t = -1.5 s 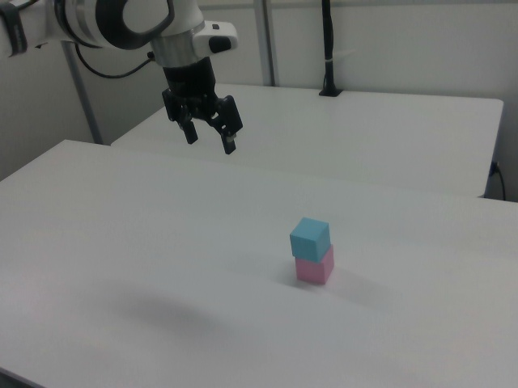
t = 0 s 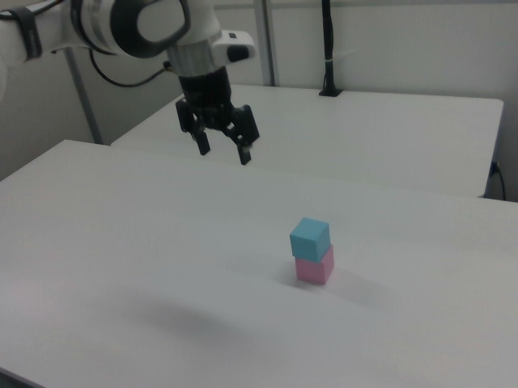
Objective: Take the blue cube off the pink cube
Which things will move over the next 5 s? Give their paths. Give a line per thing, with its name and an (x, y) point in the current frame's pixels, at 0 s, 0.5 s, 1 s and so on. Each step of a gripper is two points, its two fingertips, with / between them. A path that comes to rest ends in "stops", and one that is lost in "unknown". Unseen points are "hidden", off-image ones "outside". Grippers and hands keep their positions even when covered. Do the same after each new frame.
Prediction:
blue cube: (310, 240) (310, 240) (310, 240) (310, 240) (305, 236) (295, 227) (272, 222) (237, 217) (226, 216) (228, 217) (230, 218)
gripper: (244, 161)/(208, 152) (292, 191)/(248, 188) (316, 204)/(275, 200) (329, 228)/(291, 220) (325, 238)/(292, 231) (315, 233)/(294, 228) (269, 208)/(251, 203) (237, 212)/(221, 207) (229, 219)/(214, 213) (237, 218)/(222, 213) (245, 219)/(218, 212)

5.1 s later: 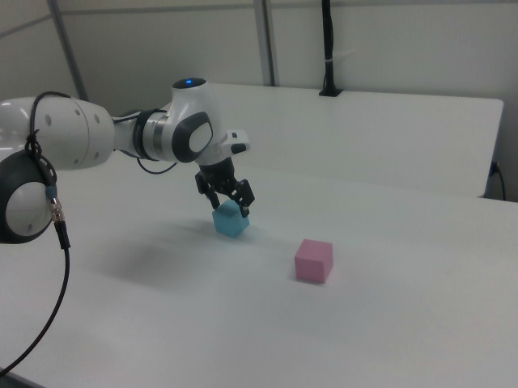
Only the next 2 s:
gripper: (246, 217)/(219, 209) (243, 178)/(215, 170) (220, 149)/(191, 141) (214, 154)/(184, 143) (218, 152)/(182, 144)

